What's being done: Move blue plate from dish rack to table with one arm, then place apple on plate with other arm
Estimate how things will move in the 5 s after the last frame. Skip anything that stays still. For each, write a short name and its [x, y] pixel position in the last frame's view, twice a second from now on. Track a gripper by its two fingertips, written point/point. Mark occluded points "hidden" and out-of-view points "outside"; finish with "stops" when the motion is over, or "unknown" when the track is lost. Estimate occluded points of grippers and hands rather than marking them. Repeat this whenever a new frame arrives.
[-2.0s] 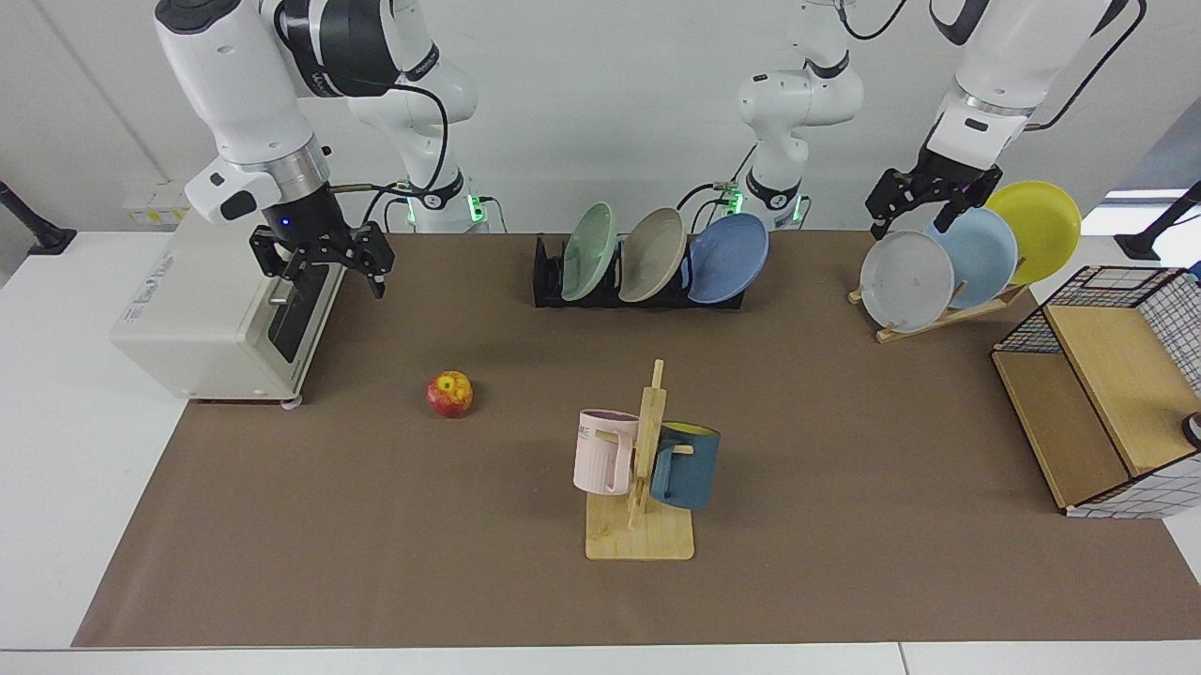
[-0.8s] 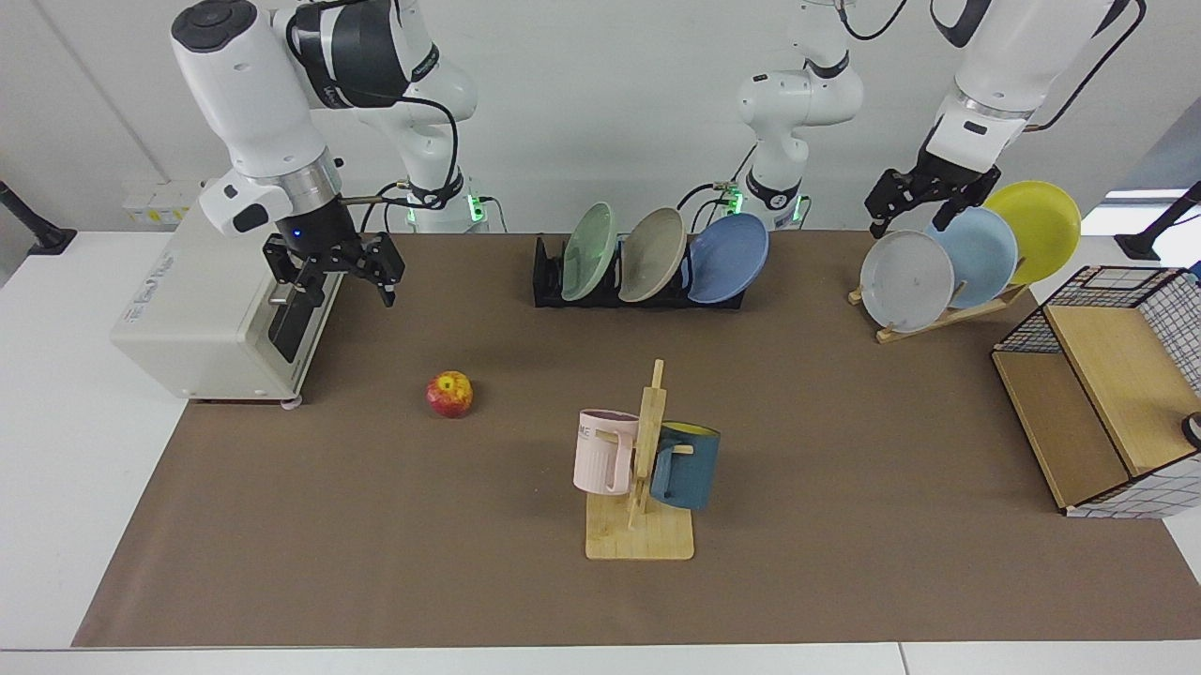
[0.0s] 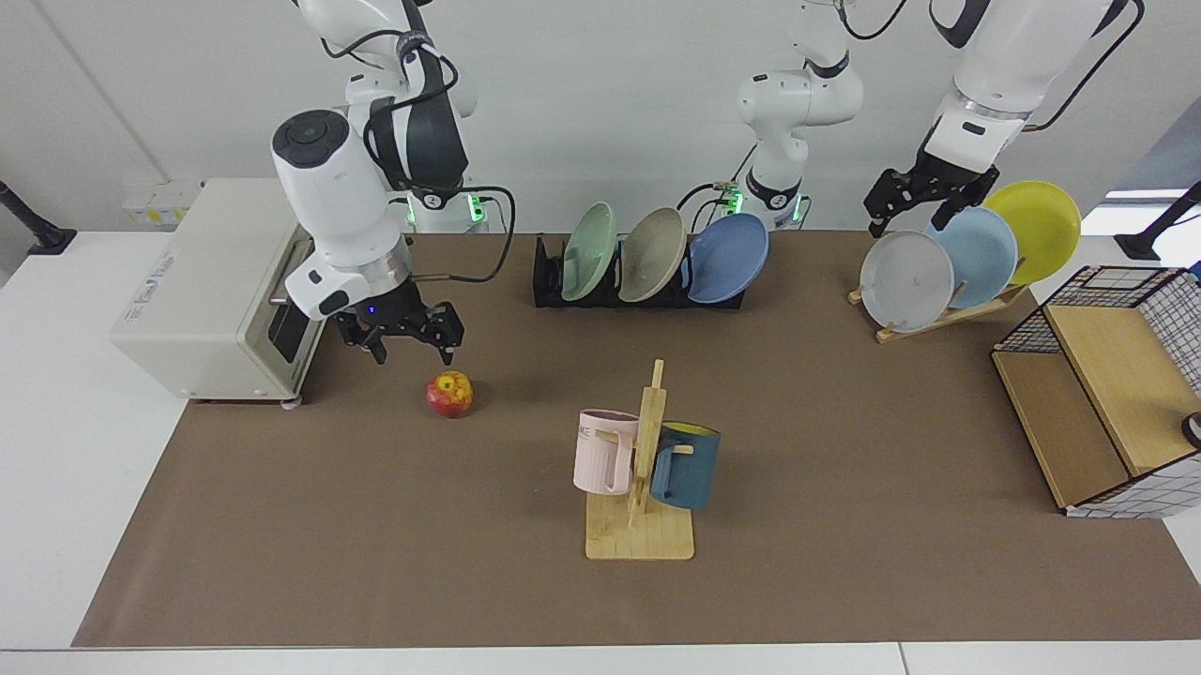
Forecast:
red apple: [448, 394] [448, 394] [448, 394] [450, 395] [441, 383] [423, 358] [396, 336] stops
blue plate: [724, 259] [724, 259] [724, 259] [724, 259] [724, 259] [724, 259] [725, 259] [725, 261] [729, 257] [743, 269] [740, 313]
robot's left gripper: [839, 222]/[899, 215] [760, 230]/[814, 219] [741, 242]/[789, 224] [744, 260]/[790, 245] [749, 264]/[790, 254] [757, 265]/[780, 260] [766, 247]/[770, 246] [760, 240]/[763, 239] [772, 225]/[775, 224] [814, 269]/[818, 268] [777, 302]/[780, 301]
robot's right gripper: [408, 394]/[463, 395] [420, 400]/[470, 403] [425, 401]/[473, 404] [432, 400]/[473, 402] [400, 369]/[446, 372] [378, 341]/[427, 344] stops

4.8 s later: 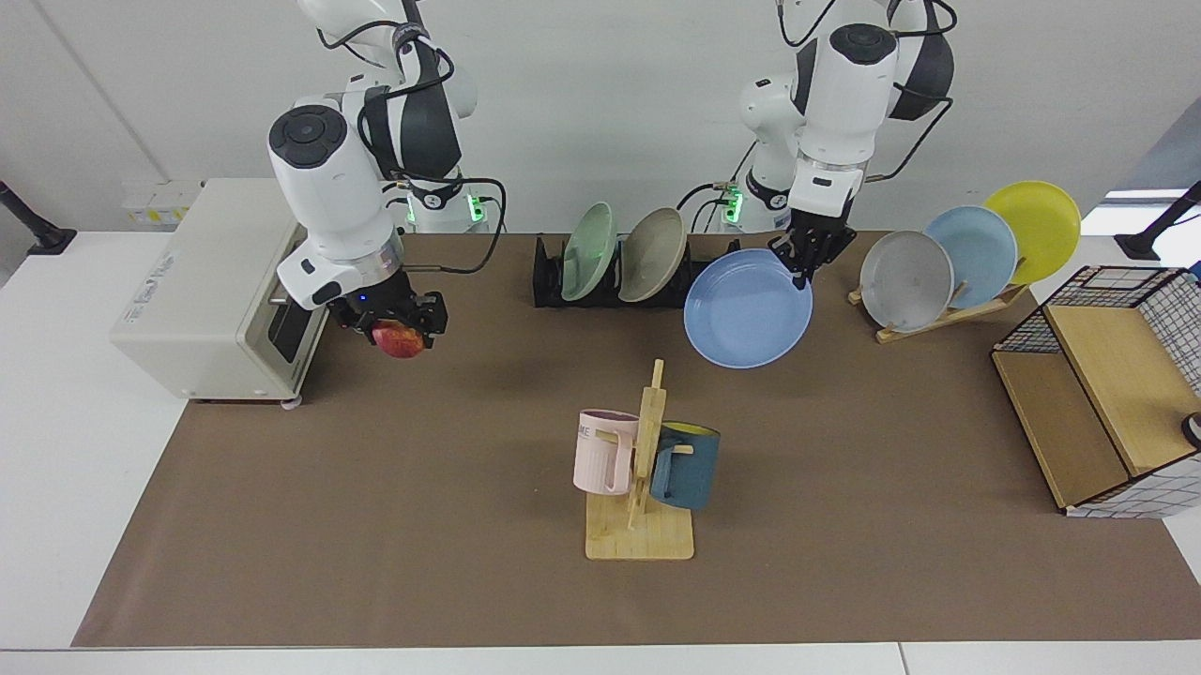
red apple: [396, 336] [396, 336] [396, 336] [405, 336] [407, 336] [412, 336] [478, 334] [589, 335] [618, 357] [627, 366] [627, 370]
blue plate: [747, 308] [725, 325] [630, 360] stops
robot's left gripper: [791, 291]/[795, 290] [710, 338]/[713, 337] [676, 345]/[679, 344] [674, 349]/[677, 348] [666, 353]/[687, 348] [702, 362]/[745, 349] [822, 306]/[877, 293] [894, 248]/[953, 242] [892, 260]/[953, 257] stops
robot's right gripper: [379, 341]/[428, 344] [379, 341]/[428, 344] [379, 341]/[428, 344] [385, 341]/[434, 343] [387, 341]/[435, 343] [389, 341]/[437, 343] [458, 338]/[505, 342] [572, 340]/[614, 348] [608, 367]/[646, 378] [596, 358]/[644, 372] [462, 358]/[521, 365]

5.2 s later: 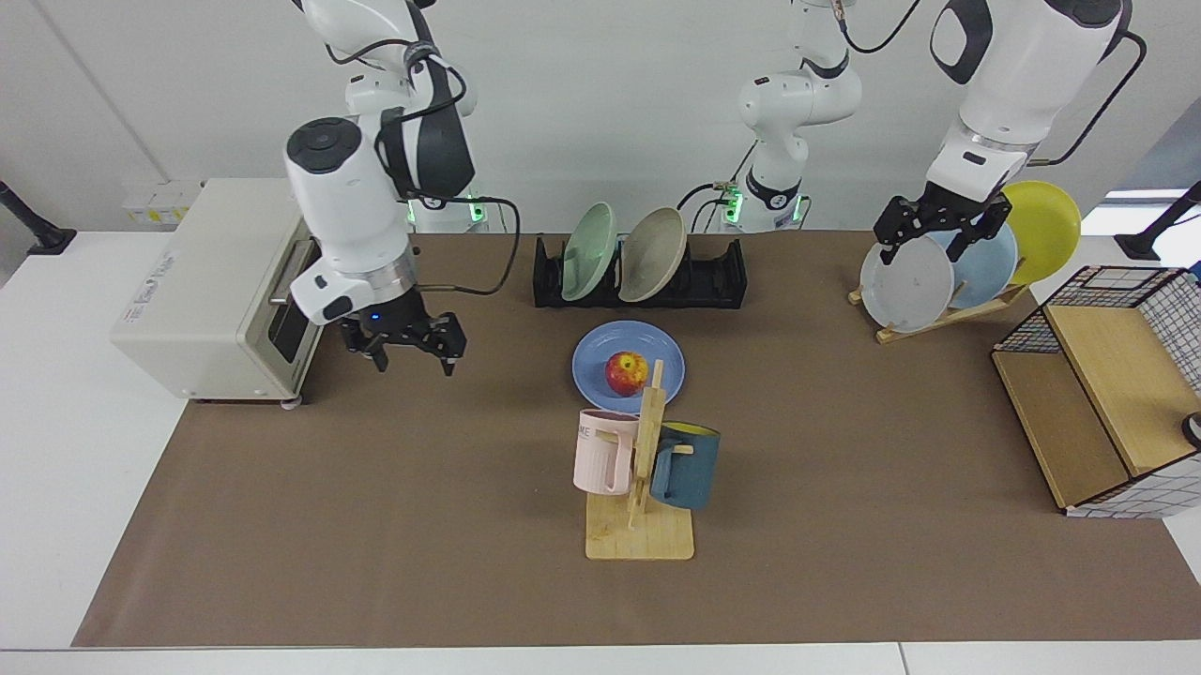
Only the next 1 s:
robot's right gripper: [396, 366]/[456, 370] [318, 311]/[383, 313] [319, 296]/[382, 301]

